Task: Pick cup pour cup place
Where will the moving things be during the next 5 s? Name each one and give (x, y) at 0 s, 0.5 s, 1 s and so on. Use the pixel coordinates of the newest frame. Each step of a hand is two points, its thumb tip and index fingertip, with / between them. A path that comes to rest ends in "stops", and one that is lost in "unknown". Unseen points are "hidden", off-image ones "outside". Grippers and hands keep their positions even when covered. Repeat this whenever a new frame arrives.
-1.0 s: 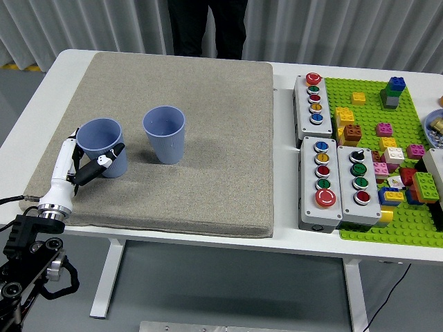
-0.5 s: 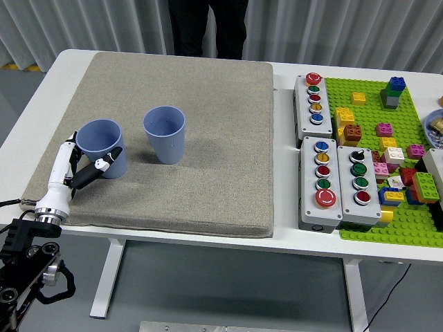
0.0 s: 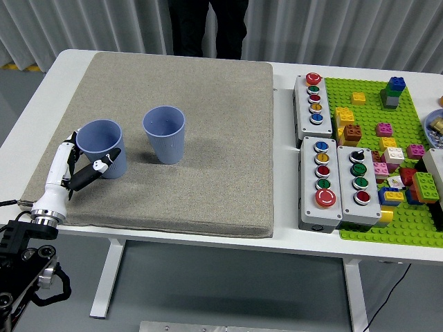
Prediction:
left robot hand: (118, 150)/(96, 126) (114, 151)/(93, 125) (99, 151)/(77, 125) (75, 117)/(51, 85) outside outside outside outside outside outside outside
human hand on the left: outside outside outside outside (231, 1)/(231, 8) (245, 8)/(245, 23) (253, 14)/(254, 32) (249, 18)/(250, 36) (240, 18)/(241, 37) (235, 17)/(236, 36) (235, 15)/(237, 34)
human hand on the right: outside outside outside outside (209, 1)/(195, 6) (223, 11)/(208, 20) (230, 21)/(215, 32) (225, 25)/(210, 37) (217, 25)/(201, 37) (212, 24)/(198, 36) (213, 24)/(199, 36)

